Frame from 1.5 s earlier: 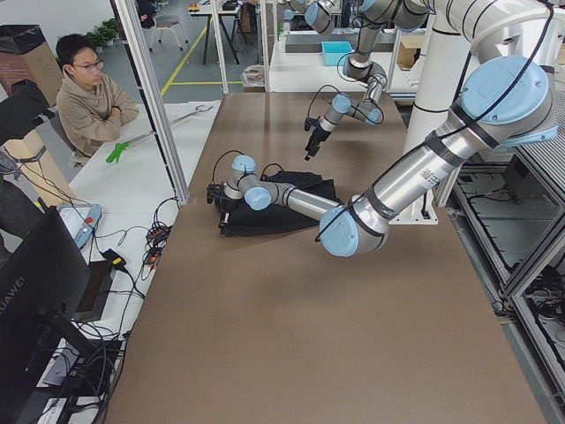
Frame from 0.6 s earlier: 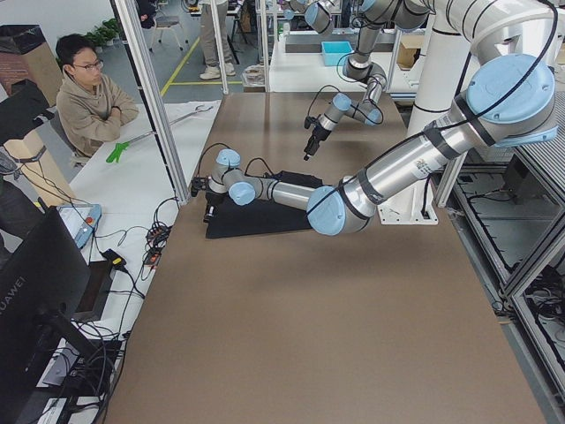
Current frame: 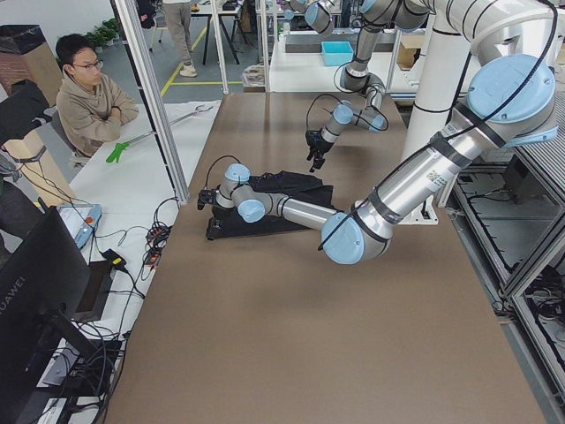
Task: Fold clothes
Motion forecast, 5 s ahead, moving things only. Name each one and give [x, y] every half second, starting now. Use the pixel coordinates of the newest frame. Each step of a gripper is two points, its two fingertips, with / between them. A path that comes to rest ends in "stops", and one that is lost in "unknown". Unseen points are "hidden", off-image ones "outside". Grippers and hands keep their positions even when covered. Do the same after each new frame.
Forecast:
right gripper: [311, 171]/[318, 169] [311, 172]/[318, 172] [312, 173]/[318, 176] [313, 174]/[319, 178] [313, 175]/[319, 178] [313, 180]/[319, 183] [313, 185]/[319, 187] [315, 186]/[319, 187] [317, 185]/[320, 186] [316, 180]/[318, 181] [313, 174]/[315, 174]

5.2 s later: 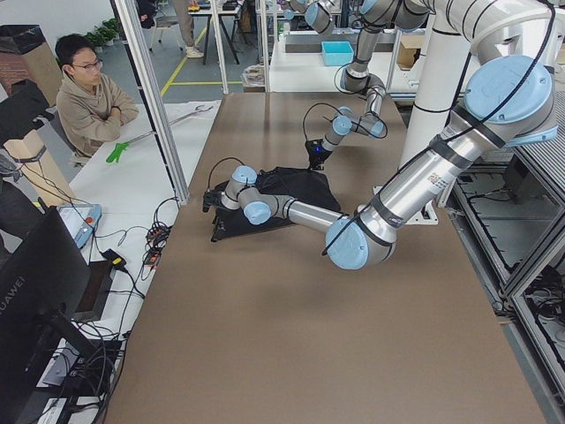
right gripper: [312, 171]/[314, 172] [300, 178]/[304, 178] [290, 181]/[294, 181] [282, 179]/[286, 179] [272, 174]/[276, 174] [265, 174]/[270, 174] [261, 176]/[266, 176] [259, 181]/[263, 181] [255, 183]/[260, 183] [250, 181]/[255, 181] [244, 173]/[249, 173]

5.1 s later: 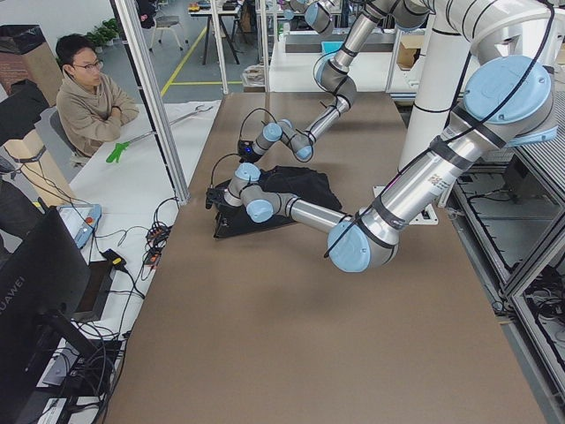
right gripper: [243, 172]/[248, 172] [254, 152]/[259, 157] [264, 134]/[270, 143] [274, 134]/[279, 139] [283, 135]/[287, 138] [288, 142]/[293, 144] [293, 149]/[298, 151] [300, 158]/[306, 159] [312, 169]/[315, 170] stops

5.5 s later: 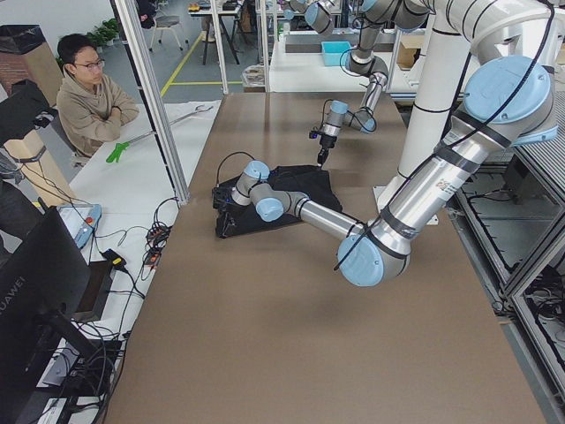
black shirt: [277, 200] [284, 199] [291, 198] [291, 198] [292, 197] [293, 197] [293, 197] [294, 196] [292, 196] [289, 195] [280, 195]
left gripper: [222, 238]/[225, 238] [246, 233]/[251, 232] [270, 229]/[278, 228] [299, 227]/[306, 227] [328, 225]/[334, 226] [355, 223]/[361, 225] [355, 222]/[358, 224] [356, 218]/[359, 220] [347, 211]/[349, 212] [325, 198]/[329, 199] [293, 195]/[297, 196]
right gripper: [318, 167]/[320, 167] [330, 167]/[333, 167] [341, 168]/[344, 168] [342, 168]/[344, 168] [343, 168]/[345, 168] [343, 169]/[346, 169] [344, 169]/[346, 169] [345, 167]/[347, 167] [336, 163]/[338, 163] [315, 155]/[318, 155] [287, 157]/[290, 158]

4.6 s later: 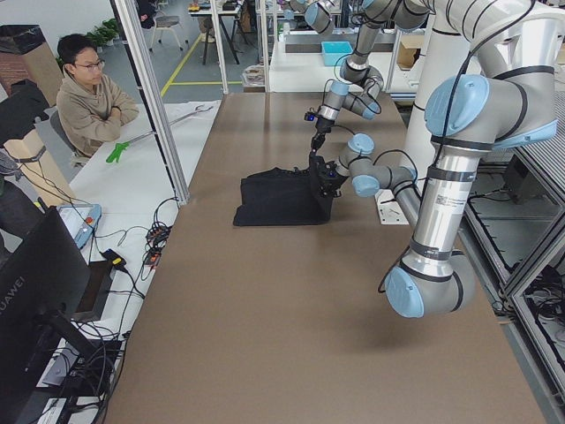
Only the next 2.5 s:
black shirt: [289, 194] [279, 195] [268, 196] [260, 196] stops
left gripper: [321, 196]/[325, 197] [287, 195]/[291, 196] [251, 204]/[254, 205] [222, 227]/[226, 228] [210, 243]/[215, 242] [201, 254]/[207, 252]
right gripper: [312, 154]/[314, 154] [282, 158]/[284, 159] [254, 161]/[257, 162] [240, 158]/[244, 158] [238, 153]/[244, 150] [237, 148]/[244, 145]

